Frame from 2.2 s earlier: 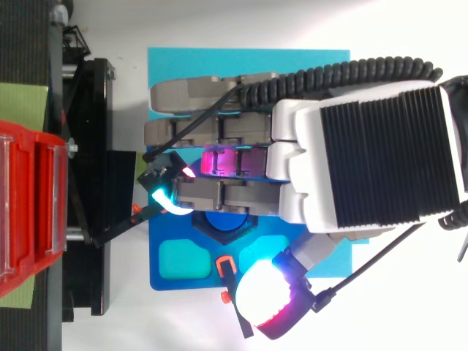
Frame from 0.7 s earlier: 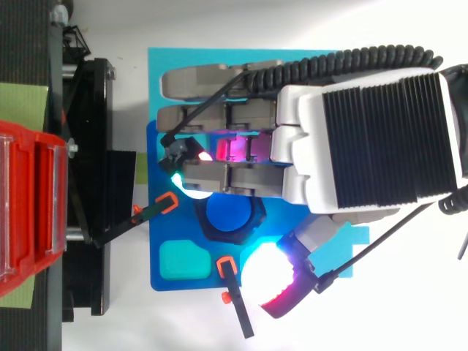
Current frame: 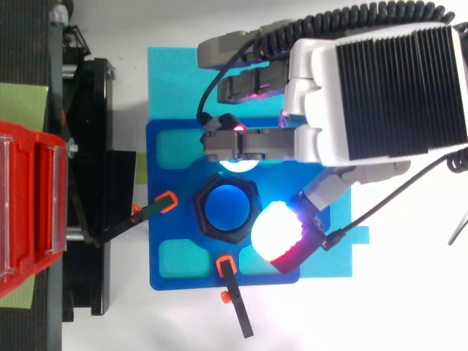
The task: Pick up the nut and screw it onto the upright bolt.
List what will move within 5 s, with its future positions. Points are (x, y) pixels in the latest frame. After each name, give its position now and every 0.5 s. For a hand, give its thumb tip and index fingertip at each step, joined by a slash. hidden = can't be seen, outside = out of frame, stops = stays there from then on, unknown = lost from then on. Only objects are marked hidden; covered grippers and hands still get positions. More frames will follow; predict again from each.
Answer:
five-fingered robot hand: (266, 247)/(230, 161) (263, 247)/(200, 137) (230, 283)/(144, 158) (232, 326)/(140, 204) (234, 336)/(123, 219) (237, 329)/(129, 219) (240, 324)/(137, 218) (248, 315)/(150, 211) (254, 301)/(164, 199) (259, 283)/(179, 184) (262, 278)/(179, 174)

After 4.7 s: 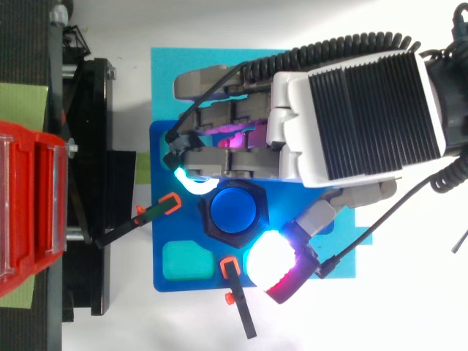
five-fingered robot hand: (261, 276)/(185, 178) (262, 280)/(174, 171) (263, 285)/(164, 165) (252, 305)/(153, 183) (239, 324)/(147, 209) (247, 306)/(160, 199) (254, 281)/(178, 180) (265, 246)/(213, 161) (263, 261)/(180, 159) (263, 284)/(156, 172) (266, 290)/(160, 180)

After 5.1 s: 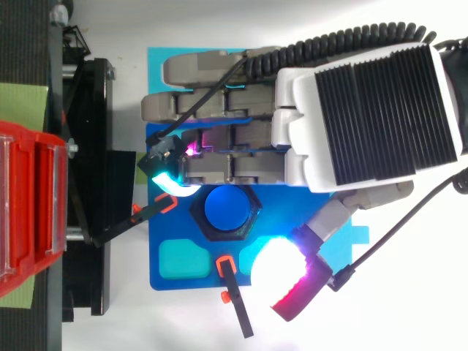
five-fingered robot hand: (266, 290)/(162, 181) (267, 275)/(192, 168) (267, 276)/(183, 164) (267, 278)/(174, 160) (263, 301)/(161, 182) (257, 322)/(154, 205) (257, 314)/(160, 201) (260, 297)/(174, 185) (259, 296)/(170, 181) (258, 301)/(161, 182) (256, 305)/(152, 183)

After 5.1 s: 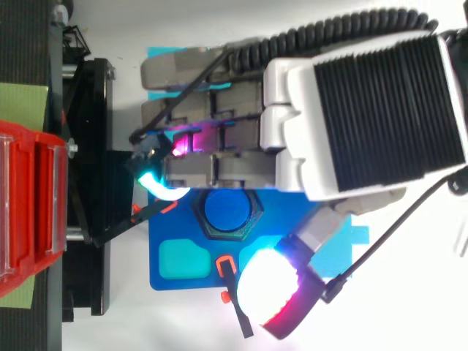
five-fingered robot hand: (256, 306)/(150, 184) (252, 336)/(149, 218) (254, 320)/(158, 207) (255, 309)/(163, 199) (259, 288)/(183, 184) (263, 267)/(203, 170) (264, 260)/(196, 156) (250, 287)/(149, 167) (246, 319)/(145, 203) (252, 317)/(158, 205) (256, 298)/(171, 190)

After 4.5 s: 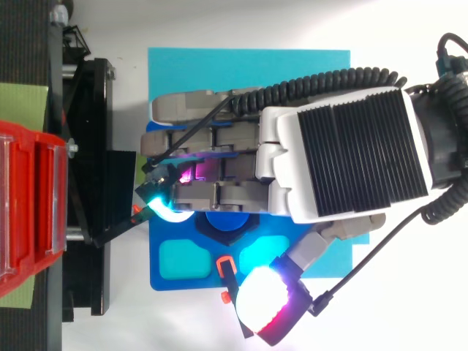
five-fingered robot hand: (252, 317)/(158, 205) (256, 298)/(171, 190) (260, 279)/(184, 174) (263, 263)/(199, 162) (265, 261)/(189, 156) (254, 292)/(151, 177) (249, 314)/(137, 199) (253, 306)/(150, 196) (257, 298)/(163, 192) (260, 279)/(176, 176) (261, 272)/(183, 170)

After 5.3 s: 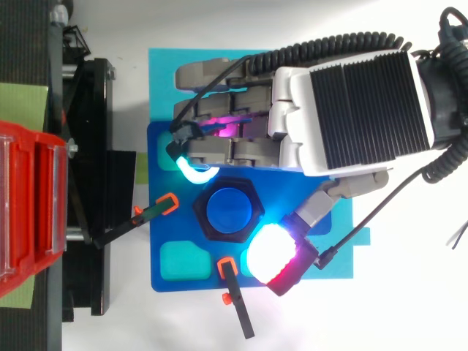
five-fingered robot hand: (262, 268)/(186, 167) (256, 285)/(156, 173) (251, 294)/(157, 182) (257, 296)/(169, 189) (260, 285)/(176, 183) (260, 281)/(177, 182) (260, 277)/(178, 181) (260, 275)/(180, 179) (258, 275)/(181, 171) (302, 257)/(218, 139) (408, 243)/(305, 92)

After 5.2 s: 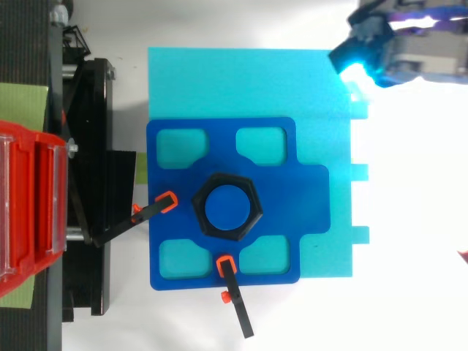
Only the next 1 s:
five-fingered robot hand: (459, 241)/(347, 73) (464, 239)/(355, 70) (467, 238)/(362, 67)

